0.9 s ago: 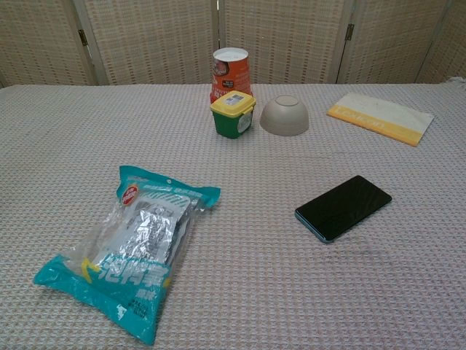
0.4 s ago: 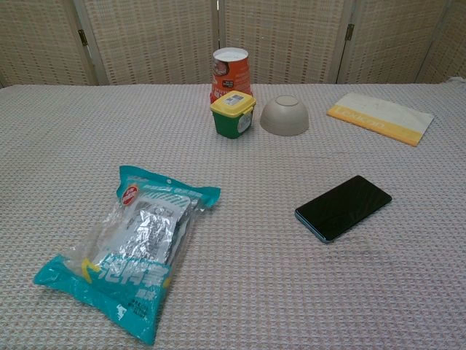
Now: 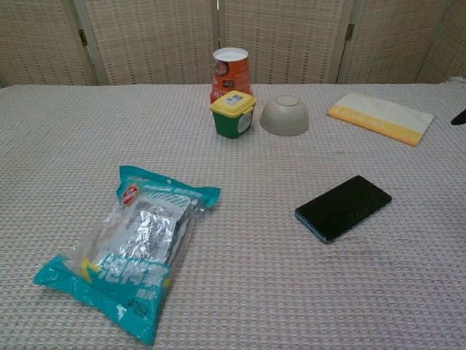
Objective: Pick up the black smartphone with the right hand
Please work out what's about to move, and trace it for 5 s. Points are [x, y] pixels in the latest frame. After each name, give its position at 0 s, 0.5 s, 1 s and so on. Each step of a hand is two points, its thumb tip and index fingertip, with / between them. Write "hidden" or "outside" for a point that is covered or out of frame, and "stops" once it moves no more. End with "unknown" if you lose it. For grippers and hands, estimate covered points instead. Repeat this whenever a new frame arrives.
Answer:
black and blue smartphone: [344, 208] [344, 208] [344, 208] [343, 208] [340, 205] [335, 200] [334, 203] [339, 203] [328, 187] [324, 187] [324, 187]
five-fingered robot hand: [465, 182]/[452, 122] [415, 215]/[366, 157] [382, 222]/[338, 173] [361, 224]/[320, 180] [353, 222]/[315, 182] [344, 216]/[313, 186] [344, 218]/[315, 194] [352, 208]/[326, 199] [335, 184]/[313, 181] [329, 150]/[310, 147] [419, 120]/[382, 72]

